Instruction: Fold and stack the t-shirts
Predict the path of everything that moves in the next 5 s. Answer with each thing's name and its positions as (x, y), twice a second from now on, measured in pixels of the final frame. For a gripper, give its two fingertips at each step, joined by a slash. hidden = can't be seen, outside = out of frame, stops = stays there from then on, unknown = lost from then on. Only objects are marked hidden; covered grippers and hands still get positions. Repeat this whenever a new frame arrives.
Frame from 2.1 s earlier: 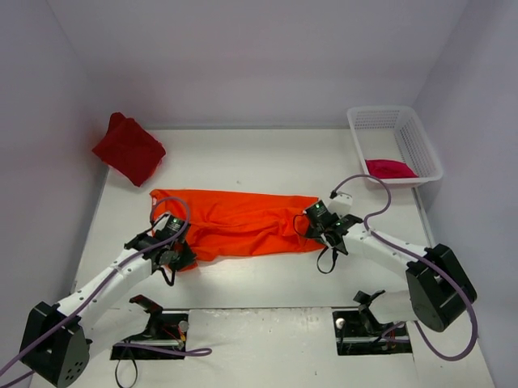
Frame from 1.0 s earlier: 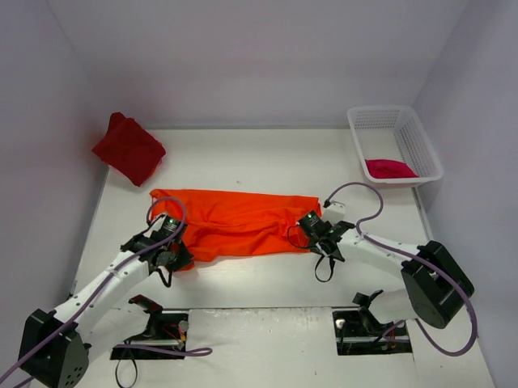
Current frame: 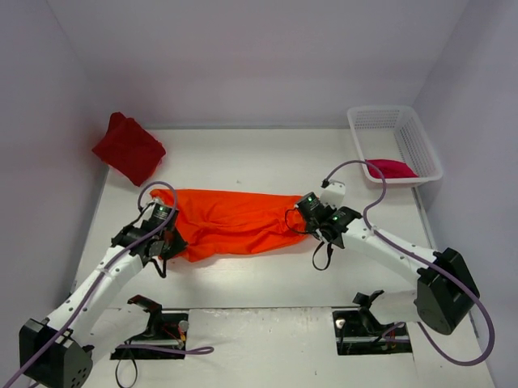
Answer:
orange t-shirt: (230, 223) (227, 221) (229, 221) (231, 221) (230, 221) (230, 221) (230, 221) (230, 221) (228, 220) (225, 215) (223, 212)
robot's left gripper: (180, 249)/(182, 247) (169, 241)/(172, 239) (165, 233)/(168, 232) (163, 231)/(166, 230) (164, 231)/(166, 229) (163, 231)/(165, 230) (163, 231)/(165, 229) (163, 231)/(165, 229) (162, 230)/(164, 229) (159, 220)/(161, 218) (157, 217)/(159, 216)
robot's right gripper: (315, 225)/(316, 225) (318, 222)/(320, 222) (319, 214)/(320, 214) (314, 220)/(322, 222) (302, 242)/(315, 244) (306, 248)/(318, 250) (305, 250)/(316, 252) (305, 247)/(306, 247) (304, 240)/(305, 240) (304, 227)/(305, 228) (307, 217)/(309, 217)

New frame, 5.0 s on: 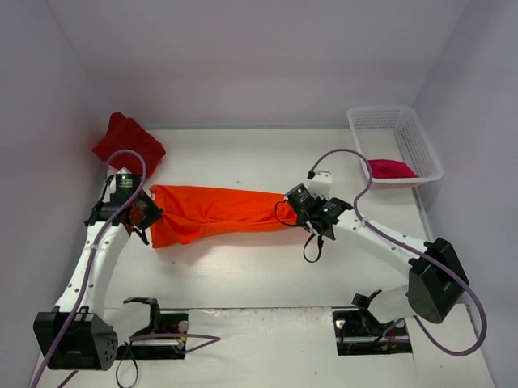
orange t-shirt: (223, 212) (223, 210) (224, 206) (225, 204) (226, 202) (226, 198) (226, 197) (227, 196) (227, 193) stops
robot's left gripper: (157, 217)/(159, 216) (159, 208)/(160, 206) (161, 200)/(163, 198) (163, 197)/(165, 195) (162, 190)/(164, 189) (159, 186)/(161, 185) (160, 185)/(162, 184) (159, 182)/(161, 181) (161, 178)/(163, 177) stops
robot's right gripper: (307, 217)/(309, 217) (306, 217)/(307, 217) (306, 212)/(308, 212) (307, 207)/(309, 208) (308, 206)/(309, 206) (306, 196)/(308, 196) (306, 199)/(307, 199) (304, 195)/(305, 195) (305, 192)/(307, 192) (305, 189)/(307, 189) (302, 193)/(304, 193)

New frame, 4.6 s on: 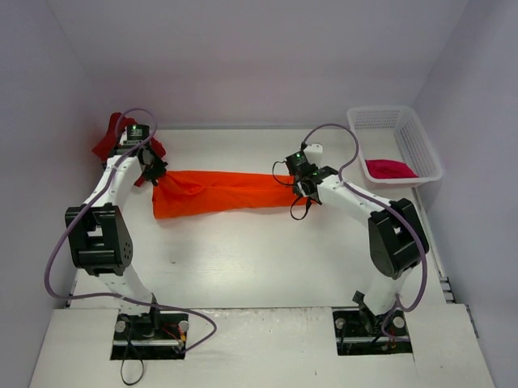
orange t-shirt: (228, 192) (229, 191) (228, 187) (226, 182) (226, 181) (227, 181) stops
robot's left gripper: (162, 176)/(163, 174) (162, 176)/(164, 175) (158, 160)/(160, 159) (157, 156)/(159, 155) (157, 157)/(159, 156) (156, 161)/(158, 159) (157, 158)/(159, 156) (160, 162)/(162, 160) (160, 157)/(162, 156) (154, 158)/(168, 148) (151, 156)/(172, 141)
robot's right gripper: (304, 189)/(305, 189) (302, 193)/(303, 193) (301, 187)/(302, 187) (303, 183)/(304, 183) (303, 174)/(304, 174) (300, 172)/(301, 172) (300, 172)/(301, 172) (298, 176)/(299, 176) (297, 174)/(299, 174) (289, 168)/(315, 171) (286, 162)/(312, 164)

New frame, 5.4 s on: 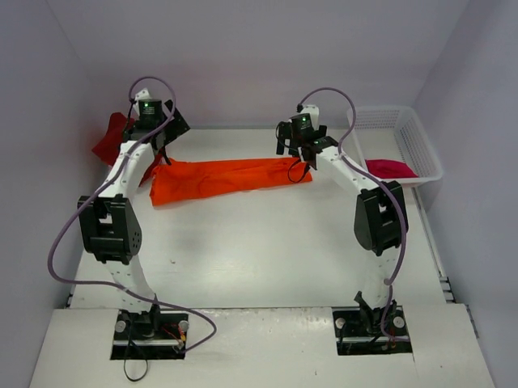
orange t-shirt: (227, 177) (227, 177) (227, 177) (227, 177) (227, 177) (228, 177) (231, 177) (232, 176) (233, 176) (235, 176) (238, 179)
robot's left gripper: (164, 142)/(187, 127) (177, 174)/(199, 160) (176, 180)/(198, 165) (176, 185)/(198, 170) (175, 183)/(196, 169) (178, 186)/(199, 173) (179, 180)/(200, 167) (179, 179)/(201, 166) (180, 178)/(201, 166) stops
robot's right gripper: (283, 149)/(310, 151) (271, 155)/(296, 157) (268, 163)/(292, 166) (269, 170)/(294, 172) (272, 175)/(296, 178) (273, 176)/(297, 178) (279, 183)/(304, 186) (283, 192)/(309, 194) (278, 169)/(302, 172) (277, 177)/(300, 180) (284, 192)/(307, 196)

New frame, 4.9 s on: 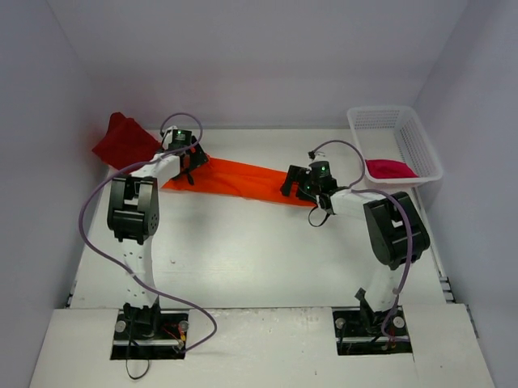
orange t-shirt: (238, 179) (241, 179) (245, 179) (248, 178) (252, 178) (256, 183) (259, 191) (262, 198) (261, 203) stops
robot's left gripper: (182, 175)/(203, 163) (184, 173)/(205, 160) (194, 169)/(215, 158) (197, 167)/(218, 157) (201, 162)/(223, 153) (209, 160)/(230, 152) (222, 159)/(244, 152) (225, 158)/(247, 151) (234, 157)/(256, 152) (249, 158)/(271, 155) (262, 159)/(284, 158)
robot's right gripper: (282, 189)/(305, 193) (281, 202)/(305, 206) (286, 186)/(310, 190) (282, 192)/(305, 196) (283, 198)/(306, 202) (277, 212)/(300, 216) (273, 225)/(296, 228) (264, 243)/(287, 244) (251, 254)/(275, 253) (236, 261)/(260, 259) (230, 263)/(254, 260)

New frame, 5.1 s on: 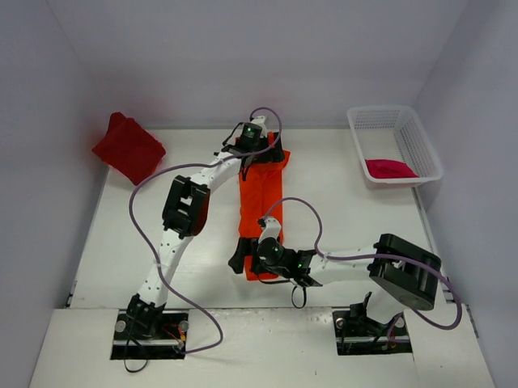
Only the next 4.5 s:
robot's left gripper: (263, 160)/(285, 159) (261, 163)/(283, 162) (259, 141)/(282, 141) (238, 150)/(264, 150) (212, 179)/(240, 178) (210, 217)/(236, 212) (219, 230)/(246, 226) (231, 250)/(258, 247) (232, 258)/(259, 254) (236, 262)/(263, 258)
robot's right gripper: (229, 263)/(254, 260) (229, 263)/(254, 260) (236, 264)/(261, 261) (248, 256)/(275, 253) (262, 255)/(289, 254) (271, 251)/(298, 252) (272, 247)/(299, 249) (272, 254)/(298, 256) (265, 260)/(291, 262) (266, 262)/(291, 264)

